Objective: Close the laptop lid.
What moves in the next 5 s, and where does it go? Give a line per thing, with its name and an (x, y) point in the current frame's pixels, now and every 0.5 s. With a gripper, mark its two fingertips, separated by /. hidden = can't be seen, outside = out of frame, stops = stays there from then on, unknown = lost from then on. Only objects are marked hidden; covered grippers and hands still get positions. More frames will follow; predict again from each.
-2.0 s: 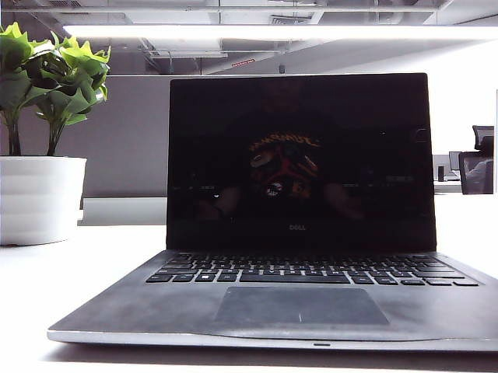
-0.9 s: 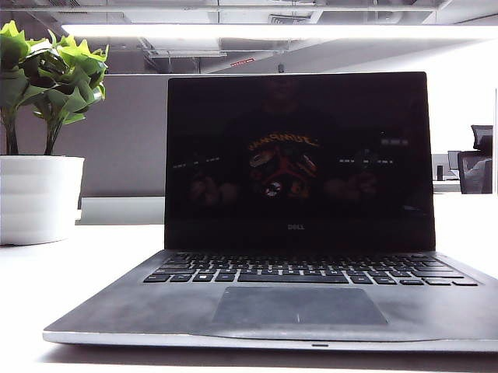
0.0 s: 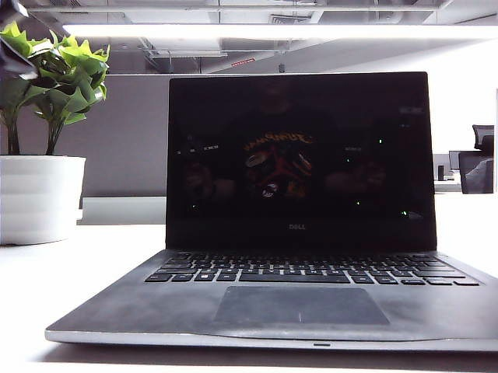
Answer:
silver Dell laptop: (289, 218) (289, 218) (289, 218) (289, 218) (289, 218) (289, 215) (289, 209) (290, 203) (292, 202) (289, 238) (289, 289)
robot's left gripper: (26, 65)/(26, 65) (112, 97)/(112, 97) (157, 112)/(157, 112) (164, 115)/(164, 115) (179, 110)/(179, 110) (181, 112)/(181, 112) (180, 106)/(180, 106) (177, 106)/(177, 106) (171, 135)/(171, 135) (161, 178)/(161, 178) (145, 246)/(145, 246)
robot's right gripper: outside (492, 82)/(492, 82) (475, 100)/(475, 100) (421, 98)/(421, 98) (424, 97)/(424, 97) (415, 92)/(415, 92) (411, 99)/(411, 99) (412, 115)/(412, 115) (415, 133)/(415, 133) (427, 176)/(427, 176) (459, 245)/(459, 245)

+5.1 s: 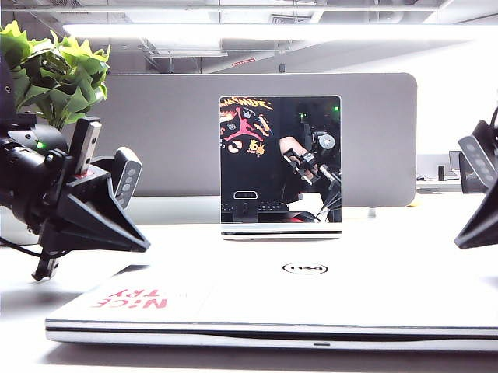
robot's left gripper: (143, 252)/(143, 252) (158, 234)/(158, 234) (136, 104)/(136, 104) (88, 22)/(88, 22) outside (11, 12)/(11, 12) (11, 12)/(11, 12) outside outside outside outside
robot's right gripper: (463, 251)/(463, 251) (446, 228)/(446, 228) (453, 101)/(453, 101) outside outside outside stops

